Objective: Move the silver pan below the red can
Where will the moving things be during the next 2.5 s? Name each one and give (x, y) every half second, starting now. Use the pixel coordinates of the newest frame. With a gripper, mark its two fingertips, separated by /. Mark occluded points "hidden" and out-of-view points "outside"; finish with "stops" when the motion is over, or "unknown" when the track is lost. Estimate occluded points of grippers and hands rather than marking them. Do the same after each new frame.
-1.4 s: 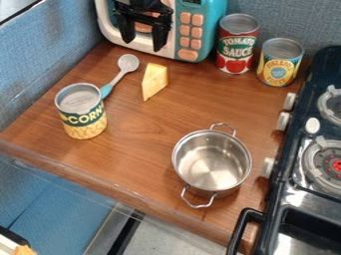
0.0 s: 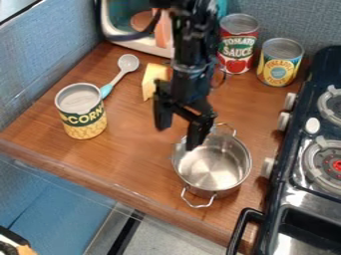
silver pan: (212, 165) (210, 164) (203, 163) (216, 126) (218, 106) (220, 95)
black robot gripper: (160, 130)/(191, 150) (161, 141)/(178, 155) (168, 146)/(174, 150) (183, 104)/(188, 107) (186, 86)/(192, 89) (189, 81)/(194, 84)

